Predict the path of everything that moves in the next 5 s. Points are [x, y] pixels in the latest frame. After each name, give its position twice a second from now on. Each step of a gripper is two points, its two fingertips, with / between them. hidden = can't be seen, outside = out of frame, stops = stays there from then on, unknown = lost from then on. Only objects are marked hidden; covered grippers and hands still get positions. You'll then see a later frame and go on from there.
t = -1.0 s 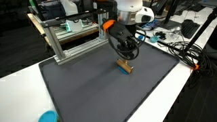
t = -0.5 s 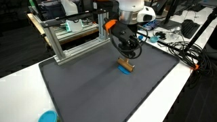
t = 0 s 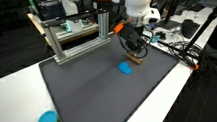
wooden dough roller: [134, 57] [128, 54] [132, 45] [132, 42] [130, 42] [123, 39] [110, 32] [103, 28] [100, 26] [97, 26] [93, 26]
gripper: [136, 49]/[131, 46] [133, 44]/[128, 41] [139, 29]/[133, 26] [135, 27]/[132, 24] [135, 28]/[131, 25] [126, 25]/[125, 22] [108, 15]/[111, 13] [101, 13]/[105, 11] [96, 9]/[101, 8] [92, 9]/[98, 8] [88, 10]/[95, 9]

